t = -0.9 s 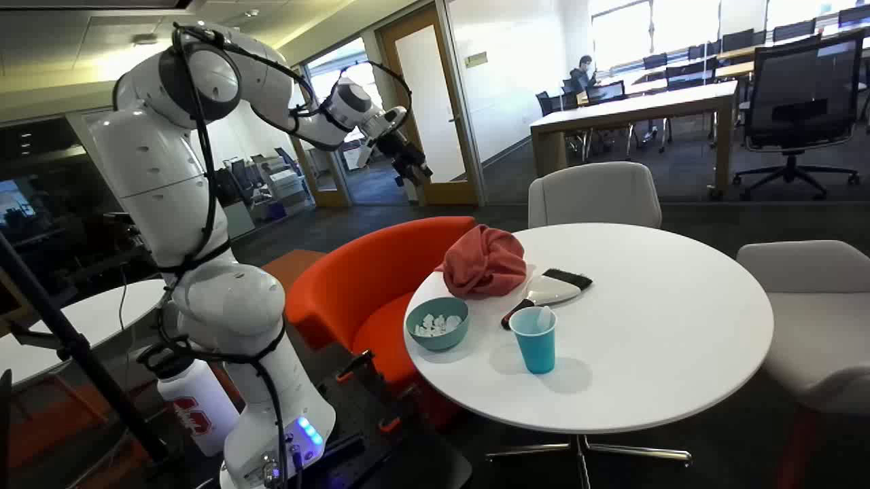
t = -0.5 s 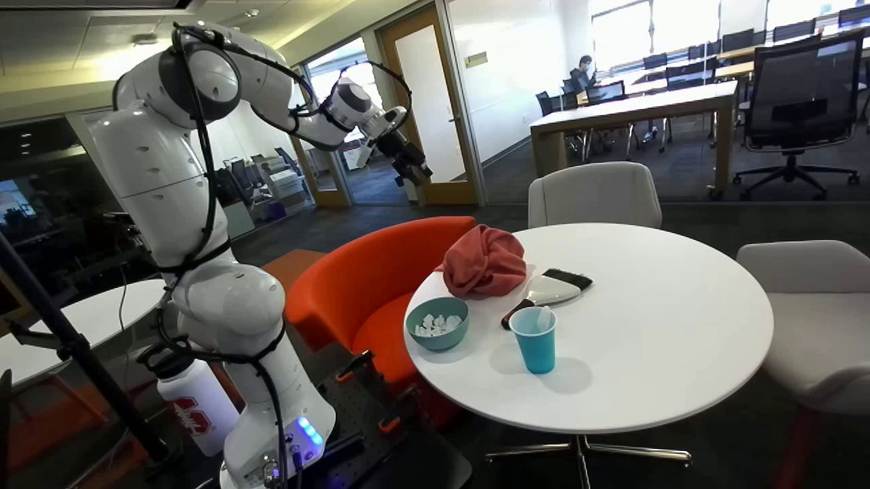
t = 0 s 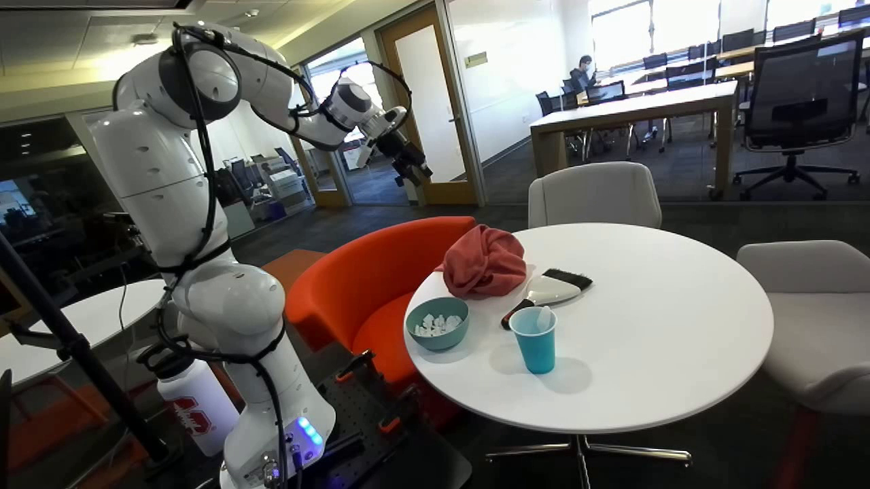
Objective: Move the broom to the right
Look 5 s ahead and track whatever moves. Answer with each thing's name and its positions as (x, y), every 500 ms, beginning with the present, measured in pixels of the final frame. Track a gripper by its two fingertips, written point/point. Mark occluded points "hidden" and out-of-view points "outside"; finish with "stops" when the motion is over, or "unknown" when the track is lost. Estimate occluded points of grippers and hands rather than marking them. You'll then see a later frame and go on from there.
gripper: (430, 175)/(420, 184) (430, 175)/(420, 184) (430, 175)/(420, 184) (446, 178)/(436, 184) (469, 202)/(452, 198) (486, 234)/(468, 224) (499, 254)/(480, 249) (510, 262)/(487, 258) (533, 288)/(504, 282) (534, 288)/(506, 281) (534, 295)/(511, 286)

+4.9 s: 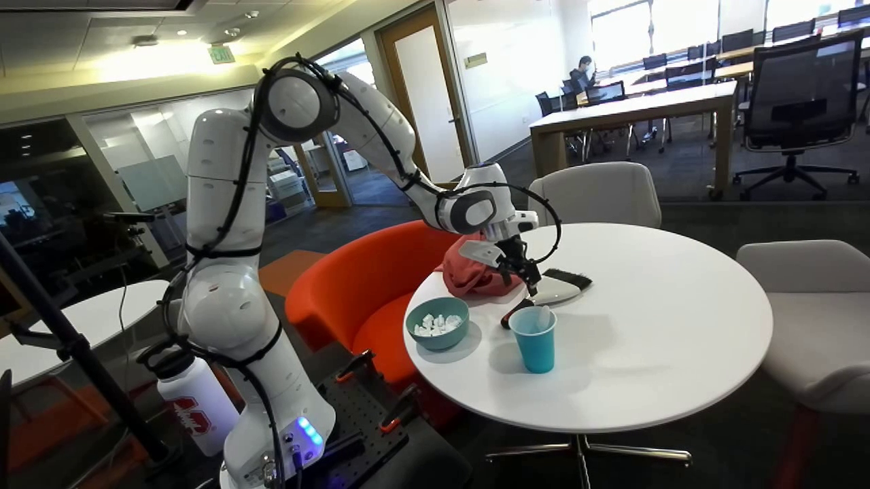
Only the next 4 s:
white hand broom with black bristles: (551, 291) (551, 291) (551, 291) (551, 291) (555, 291) (572, 281) (603, 282) (643, 308) (658, 325)
gripper: (534, 293)/(511, 285) (537, 305)/(514, 295) (540, 307)/(516, 298) (539, 310)/(522, 304) (537, 310)/(526, 306) (549, 289)/(539, 284) (577, 281)/(569, 274) (606, 302)/(601, 293) (617, 327)/(615, 316)

